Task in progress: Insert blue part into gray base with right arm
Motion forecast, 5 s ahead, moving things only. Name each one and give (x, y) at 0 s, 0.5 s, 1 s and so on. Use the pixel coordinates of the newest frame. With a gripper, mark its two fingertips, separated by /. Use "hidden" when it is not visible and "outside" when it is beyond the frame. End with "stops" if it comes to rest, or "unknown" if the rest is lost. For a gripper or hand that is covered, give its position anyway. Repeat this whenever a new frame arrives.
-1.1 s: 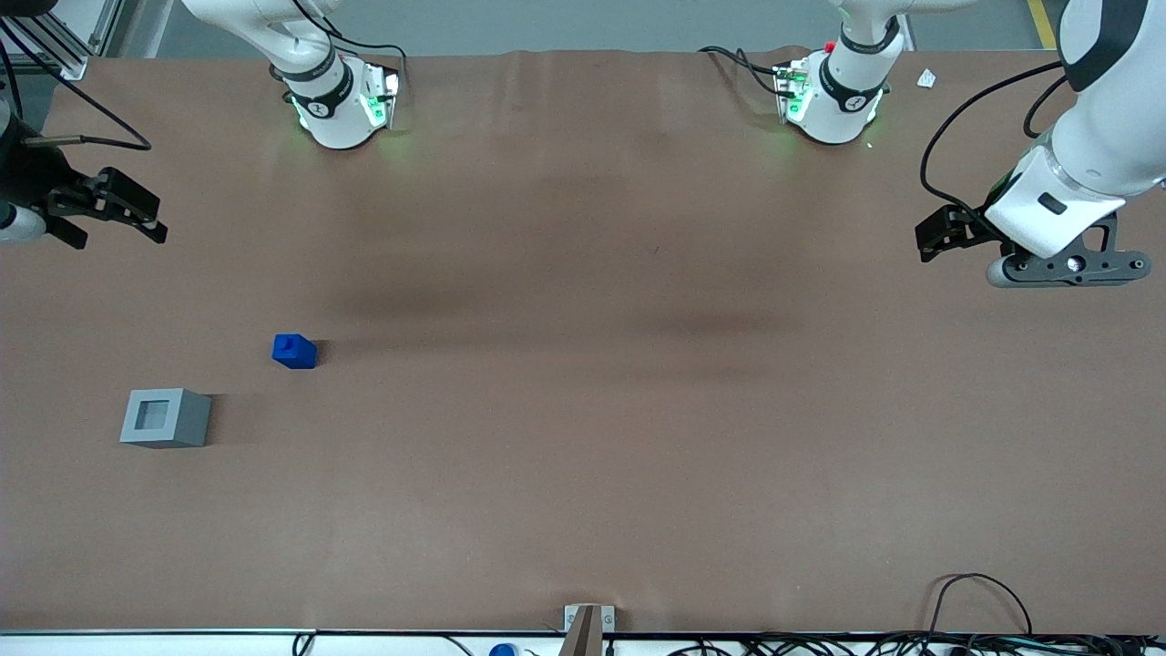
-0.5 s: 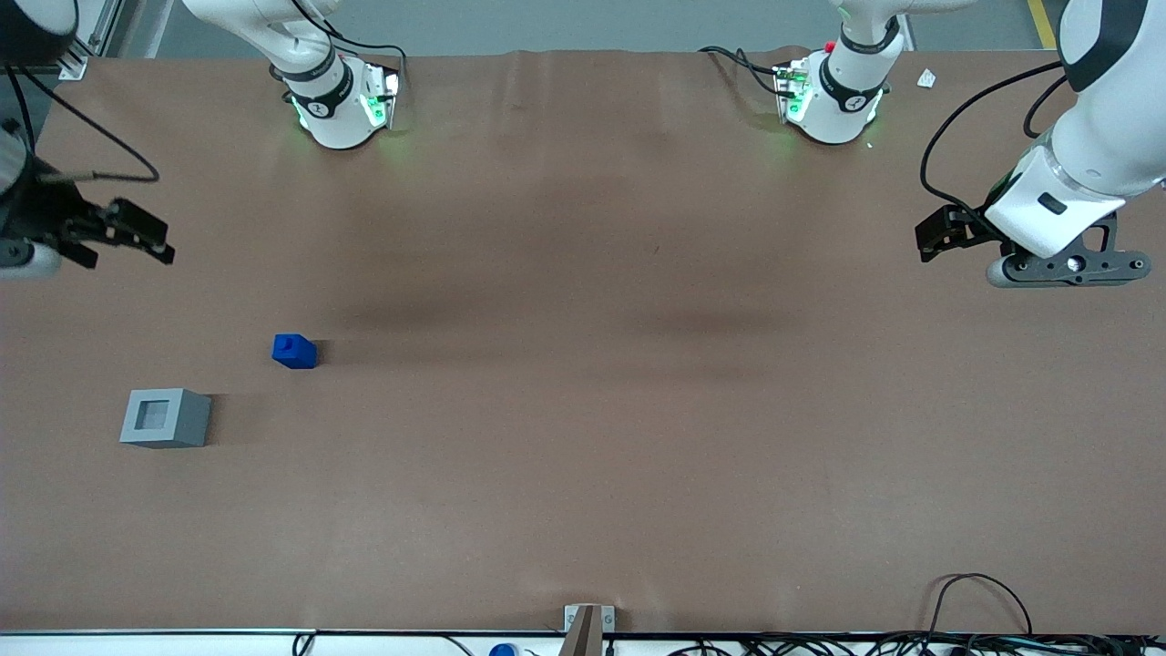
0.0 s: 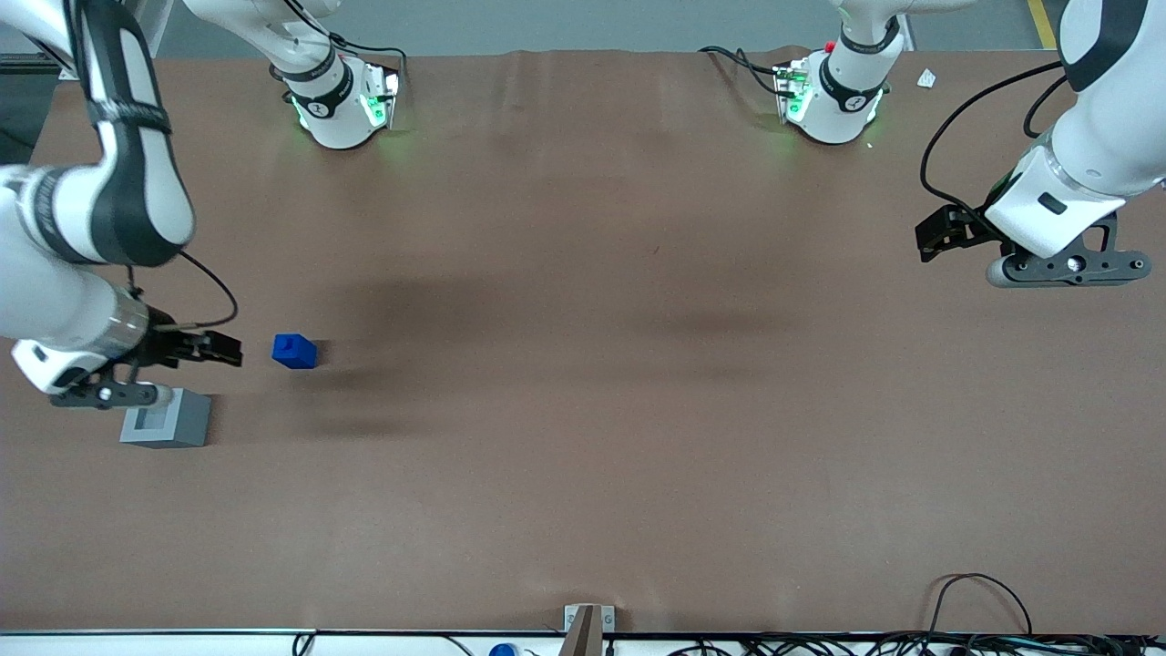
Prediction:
blue block part: (293, 350) (293, 350) (293, 350) (293, 354) (245, 372) (186, 391) (152, 404) (138, 410) stops
gripper: (180, 363)/(238, 361) (230, 368)/(279, 366) (259, 353)/(301, 351) (275, 352)/(304, 351) (242, 374)/(269, 374) (135, 388)/(165, 390) (117, 408)/(146, 410) stops

